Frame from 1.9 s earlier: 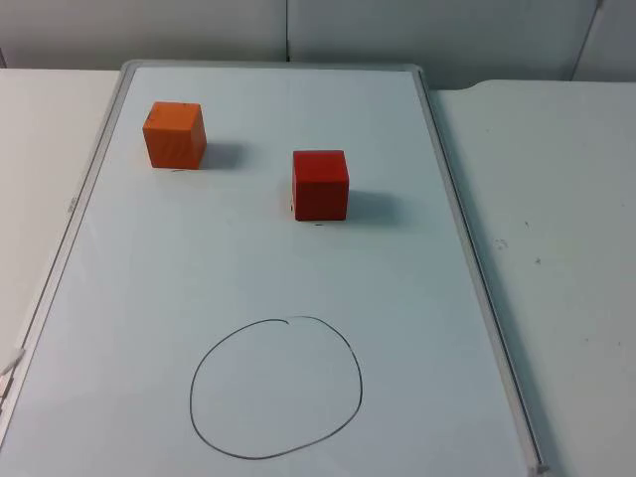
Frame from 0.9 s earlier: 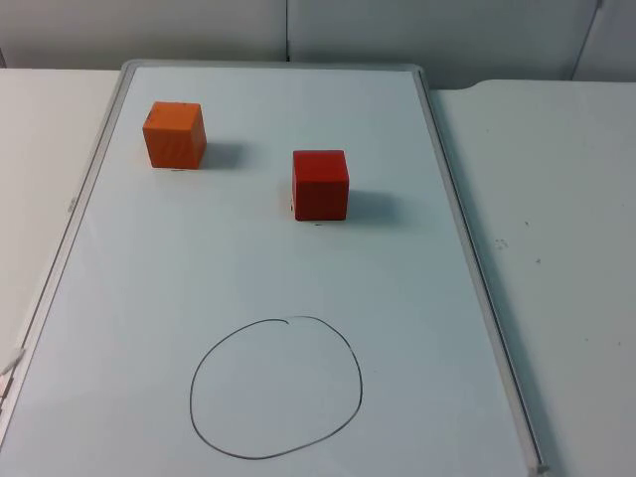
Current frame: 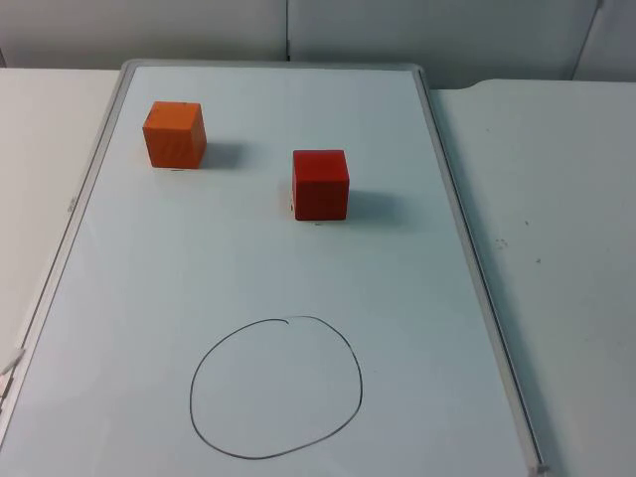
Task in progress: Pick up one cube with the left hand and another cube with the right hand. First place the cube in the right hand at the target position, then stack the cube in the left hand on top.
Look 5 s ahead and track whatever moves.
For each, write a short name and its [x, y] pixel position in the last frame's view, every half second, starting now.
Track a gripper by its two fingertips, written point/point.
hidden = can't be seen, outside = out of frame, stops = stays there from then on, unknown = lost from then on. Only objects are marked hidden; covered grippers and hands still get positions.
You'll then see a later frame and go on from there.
left gripper: outside [79, 0]/[183, 3] [104, 121]/[204, 124] [120, 143]/[216, 146] [136, 130]/[196, 136] outside outside outside outside outside outside

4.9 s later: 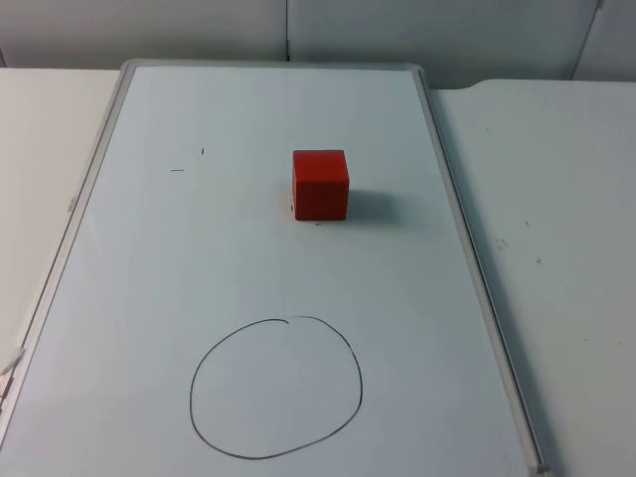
red cube: [320, 185] [320, 185] [320, 185] [320, 185] hidden hidden hidden hidden hidden [540, 232] [333, 315]
right gripper: outside [278, 88]/[399, 96] [274, 139]/[381, 145] [270, 189]/[363, 193] outside outside outside outside outside [511, 246]/[571, 197] [306, 331]/[359, 290]

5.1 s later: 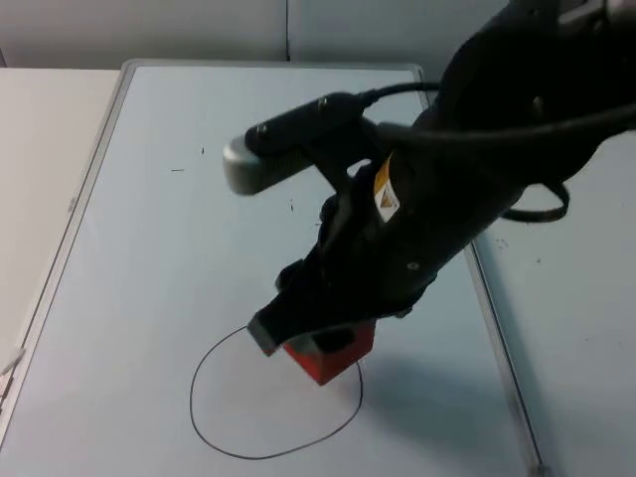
orange cube: hidden hidden hidden hidden hidden hidden hidden hidden hidden [278, 243] [305, 281]
red cube: [325, 329] [300, 345] [280, 359] [284, 363] [289, 365] stops
left gripper: outside outside outside outside outside outside outside outside outside [252, 213]/[308, 252] [279, 252]/[337, 295]
right gripper: [298, 346]/[350, 304] [274, 362]/[325, 320] [253, 376]/[305, 334] [256, 382]/[308, 338] [258, 379]/[317, 326] [258, 366]/[328, 298] outside outside outside outside outside

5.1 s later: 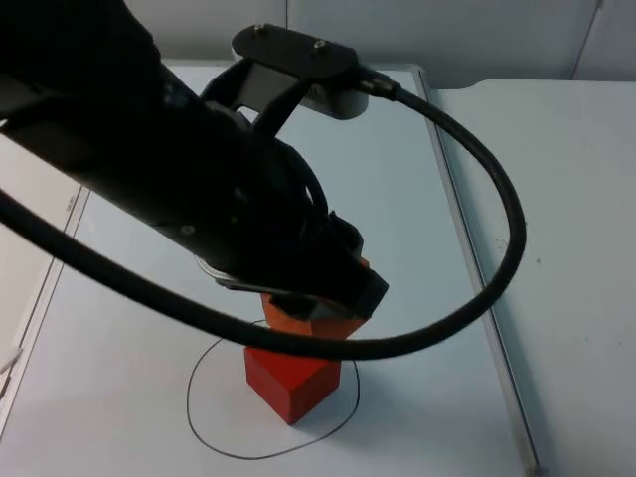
orange cube: [315, 294] [292, 309] [291, 317] [290, 324] [289, 332] stops
left gripper: [289, 266]/[348, 310] [267, 281]/[324, 326] [273, 225]/[344, 251] [278, 168]/[363, 176] [283, 111]/[383, 101] outside outside outside outside outside outside

